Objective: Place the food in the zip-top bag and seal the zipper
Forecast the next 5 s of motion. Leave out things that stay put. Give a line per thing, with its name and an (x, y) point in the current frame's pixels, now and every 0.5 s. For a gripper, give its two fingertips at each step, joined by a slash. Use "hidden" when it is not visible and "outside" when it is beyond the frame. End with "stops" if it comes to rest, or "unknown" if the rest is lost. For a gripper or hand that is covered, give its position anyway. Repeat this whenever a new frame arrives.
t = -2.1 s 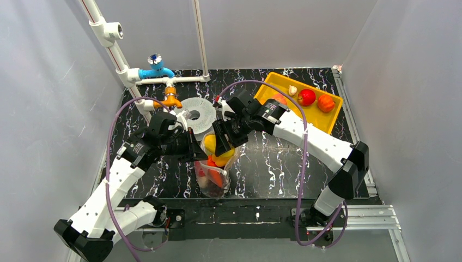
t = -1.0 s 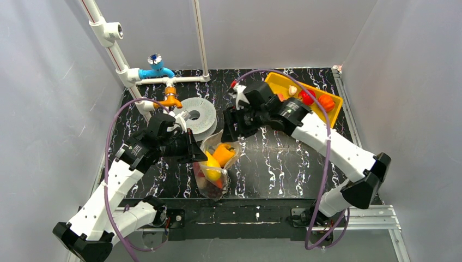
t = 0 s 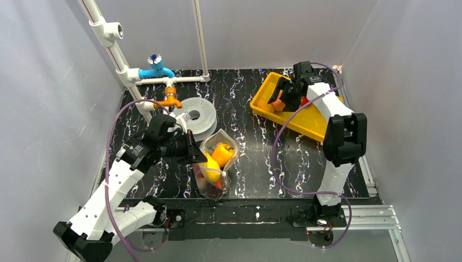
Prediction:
round orange fruit: (276, 104) (275, 104) (274, 105) (275, 105) (279, 101) (274, 102) (264, 115) (242, 128) (224, 142) (216, 147) (211, 147)
robot's right gripper: (268, 102)/(282, 110) (264, 100)/(277, 110) (261, 105)/(274, 114) (261, 106)/(272, 113) (264, 101)/(276, 106) (272, 102)/(286, 106) (262, 122)/(275, 124) (240, 138)/(249, 132) (228, 153)/(237, 142) (221, 155)/(230, 142) (216, 158)/(227, 142)

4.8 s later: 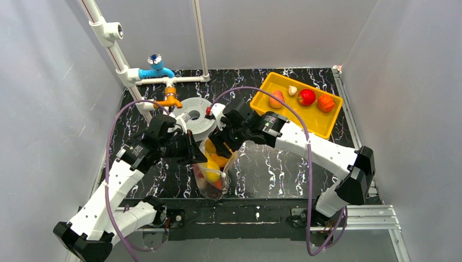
yellow mango: (211, 169) (211, 169) (211, 169) (211, 169) (210, 170) (208, 169) (206, 167) (214, 179) stops
round orange fruit: (213, 146) (209, 149) (211, 150) (212, 151) (212, 150) (205, 150) (197, 150) (204, 164) stops
orange-yellow bell pepper: (221, 156) (222, 156) (223, 155) (221, 155) (219, 153) (214, 152) stops
beige garlic bulb: (202, 183) (202, 184) (202, 184) (202, 184) (202, 184) (206, 184) (212, 183) hidden hidden hidden hidden
dark purple fruit: (213, 192) (213, 192) (213, 192) (213, 192) (213, 192) (218, 188) (225, 183) stops
robot's left gripper: (207, 160)/(207, 160) (207, 160)/(207, 160) (206, 160)/(206, 160) (206, 160)/(206, 160) (206, 161)/(206, 161) (205, 161)/(205, 161) (199, 159)/(199, 159) (179, 162)/(191, 159) (184, 144)/(194, 144) (190, 143)/(202, 144) (193, 143)/(199, 143)
robot's right gripper: (218, 155)/(227, 142) (215, 157)/(227, 141) (229, 142)/(242, 131) (225, 164)/(236, 155) (220, 177)/(230, 168) (218, 176)/(224, 169) (216, 157)/(217, 156) (230, 163)/(230, 162) stops

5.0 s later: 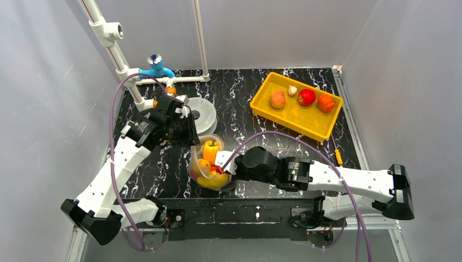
clear zip-top bag: (211, 164) (210, 163) (212, 167) (212, 166) (215, 166) (219, 167) (221, 169) (220, 171) (220, 174) (218, 177) (219, 177)
yellow mango: (212, 180) (212, 179) (216, 181) (215, 181) (218, 179) (221, 180) (224, 179) (229, 180) (230, 183) (229, 186) (229, 188)
round orange fruit: (202, 167) (201, 166) (202, 173) (201, 173) (203, 172) (205, 172) (207, 172) (211, 178) (211, 182) (210, 187) (210, 188)
orange-yellow bell pepper: (211, 151) (210, 151) (210, 157) (210, 156) (212, 154) (216, 154) (216, 155) (215, 160) (213, 164) (210, 169) (210, 169)
orange carrot: (217, 170) (216, 168) (223, 172) (224, 172) (227, 171) (231, 172) (234, 172) (236, 169) (234, 172) (231, 174) (233, 176)
red pepper: (197, 174) (197, 174) (200, 178) (200, 179) (202, 179) (206, 180) (210, 181) (213, 183) hidden hidden hidden
dark purple fruit: (227, 185) (227, 184) (230, 183) (230, 183) (233, 183) (238, 185) (243, 185) (245, 182) (245, 183) stops
robot's left gripper: (192, 143)/(199, 143) (190, 142)/(190, 142) (183, 154)/(183, 154) (185, 151)/(185, 151) (183, 141)/(195, 145) (215, 138)/(224, 155) (239, 141)/(243, 162) (238, 153)/(239, 159) (235, 158)/(235, 158) (230, 161)/(230, 161) (233, 151)/(238, 159)
robot's right gripper: (229, 166)/(229, 165) (231, 163)/(231, 162) (241, 164)/(242, 163) (238, 172)/(244, 161) (239, 163)/(239, 163) (238, 162)/(238, 162) (240, 161)/(240, 161) (244, 159)/(244, 159) (241, 158)/(242, 155) (239, 157)/(239, 156) (237, 159)/(237, 159)

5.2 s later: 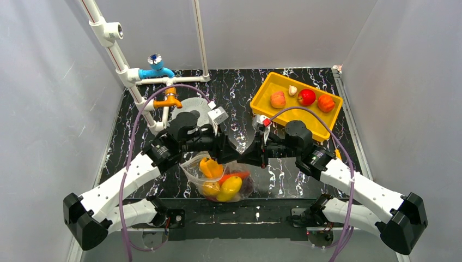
clear zip-top bag: (219, 177) (218, 178) (219, 179) (218, 179) (219, 179) (221, 182) (220, 184) (220, 184) (226, 178) (239, 167) (241, 164)
yellow mango: (230, 188) (228, 190) (229, 190) (231, 188) (234, 186) (237, 187) (237, 187) (237, 187) (242, 181) (253, 169) (256, 168)
round orange fruit: (210, 188) (209, 188) (209, 189) (211, 189) (216, 193) (220, 196) (220, 197) (220, 196) (225, 188) (238, 177) (239, 173)
orange-yellow bell pepper: (211, 168) (210, 169) (211, 169) (210, 169) (210, 176) (211, 181) (211, 181) (211, 180) (217, 173) (228, 161) (231, 157)
orange carrot: (233, 177) (232, 177) (234, 179) (233, 176) (233, 173) (232, 174) (232, 175) (233, 175) (239, 169) (247, 160) (250, 158)
red pepper: hidden hidden hidden (215, 194) hidden hidden hidden hidden (222, 194) (231, 186) (233, 183)
robot's left gripper: (237, 148)/(242, 156) (243, 155)/(244, 159) (242, 158)/(242, 158) (238, 157)/(238, 158) (225, 164)/(226, 165) (226, 168)/(226, 168) (226, 168)/(227, 169) (226, 168)/(227, 168) (224, 164)/(224, 164) (218, 166)/(218, 166) (211, 165)/(212, 166)
robot's right gripper: (237, 160)/(237, 160) (238, 160)/(238, 160) (239, 161)/(239, 161) (240, 157)/(240, 157) (246, 153)/(246, 153) (241, 161)/(242, 147) (232, 165)/(231, 152) (231, 164)/(231, 164) (243, 153)/(243, 153) (257, 137)/(257, 137) (257, 138)/(257, 138)

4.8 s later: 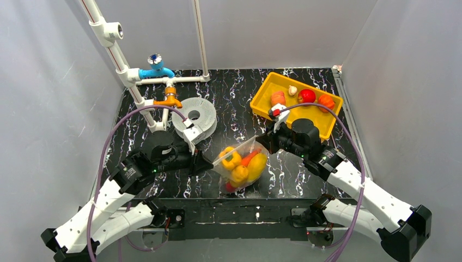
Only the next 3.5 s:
clear zip-top bag: (242, 164) (240, 163) (240, 156) (243, 148) (243, 147) stops
yellow mango: (256, 168) (257, 167) (256, 161) (251, 156) (249, 156) (250, 152) stops
round orange fruit: (240, 174) (239, 172) (237, 163) (234, 149) (232, 147) (233, 143) stops
orange-yellow bell pepper: (230, 158) (231, 155) (232, 146) (239, 138) stops
orange carrot: (249, 158) (250, 159) (249, 155) (253, 151) (254, 150) (255, 147) stops
red pepper: (232, 184) (235, 182) (236, 177) (229, 164) (227, 163) stops
beige garlic bulb: hidden hidden (253, 174) (245, 172) (243, 171) stops
robot's left gripper: (213, 164)/(213, 165) (203, 158)/(212, 169) (195, 147)/(208, 162) (184, 144)/(198, 159) (173, 142)/(191, 157) (156, 140)/(177, 154) (133, 136)/(156, 148) (125, 136)/(149, 148)
robot's right gripper: (258, 137)/(258, 137) (256, 139)/(256, 139) (256, 132)/(256, 132) (267, 134)/(268, 134) (265, 134)/(281, 132) (278, 123)/(301, 119) (315, 120)/(341, 116) (329, 116)/(355, 115)

